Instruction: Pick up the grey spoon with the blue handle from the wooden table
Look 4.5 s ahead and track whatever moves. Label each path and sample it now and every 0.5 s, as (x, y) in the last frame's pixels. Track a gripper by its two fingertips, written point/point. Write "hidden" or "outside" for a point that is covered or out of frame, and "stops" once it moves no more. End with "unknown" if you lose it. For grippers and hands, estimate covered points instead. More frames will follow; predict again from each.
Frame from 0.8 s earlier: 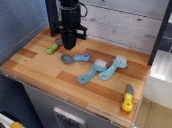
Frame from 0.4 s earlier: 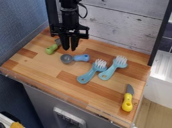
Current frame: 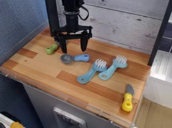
grey spoon with blue handle: (74, 58) (77, 58) (81, 57) (85, 57) (85, 53) (83, 40) (77, 27) (67, 24) (53, 24) (46, 28)
black robot gripper: (65, 53)/(84, 51) (69, 57)/(86, 54) (74, 58)/(87, 57) (79, 57)/(87, 56) (80, 53)/(87, 53) (78, 39)/(86, 40) (77, 26)/(83, 29) (68, 23)/(73, 25) (51, 23)/(58, 24) (45, 27)/(52, 29)

